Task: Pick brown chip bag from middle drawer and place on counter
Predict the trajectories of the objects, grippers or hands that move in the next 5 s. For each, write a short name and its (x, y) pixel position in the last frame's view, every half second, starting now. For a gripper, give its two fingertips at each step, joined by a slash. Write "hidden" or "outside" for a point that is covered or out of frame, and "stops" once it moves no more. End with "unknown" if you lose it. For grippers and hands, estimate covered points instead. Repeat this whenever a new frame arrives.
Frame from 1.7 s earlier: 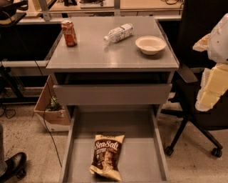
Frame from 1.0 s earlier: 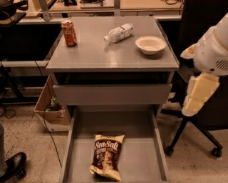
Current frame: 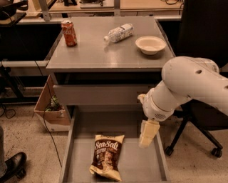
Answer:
brown chip bag: (107, 157) (107, 157) (107, 157) (107, 157) (107, 157) (107, 157) (107, 157) (106, 157) (105, 157) (103, 157) (102, 155)
robot gripper with yellow fingers: (142, 146)/(138, 97) (131, 149)/(130, 103) (120, 152)/(121, 109) (112, 155)/(114, 114) (109, 157)/(110, 117) (106, 159)/(105, 121) (108, 161)/(103, 125) (112, 164)/(103, 130) (113, 164)/(102, 136) (109, 160)/(102, 139) (108, 154)/(103, 139)

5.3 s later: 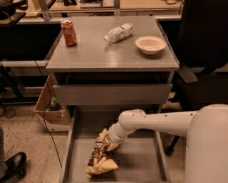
brown chip bag: (102, 154) (105, 146) (107, 136) (107, 132) (107, 124) (106, 108) (102, 90) (97, 72) (92, 55) (92, 46) (91, 44)
robot gripper with yellow fingers: (107, 150)/(104, 137) (110, 143)/(107, 128) (114, 133)/(110, 116) (114, 129)/(110, 111) (114, 121)/(111, 102) (113, 104)/(110, 84) (108, 86)/(107, 66) (103, 68)/(101, 48) (98, 52)/(95, 32) (98, 43)/(95, 24) (98, 42)/(94, 24)

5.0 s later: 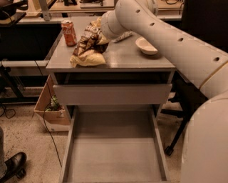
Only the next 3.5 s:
robot gripper with yellow fingers: (98, 42)/(94, 24) (96, 45)/(92, 25) (94, 45)/(91, 24) (98, 52)/(92, 20) (104, 57)/(93, 11) (117, 59)/(107, 11) (125, 59)/(119, 12) (144, 57)/(147, 8)

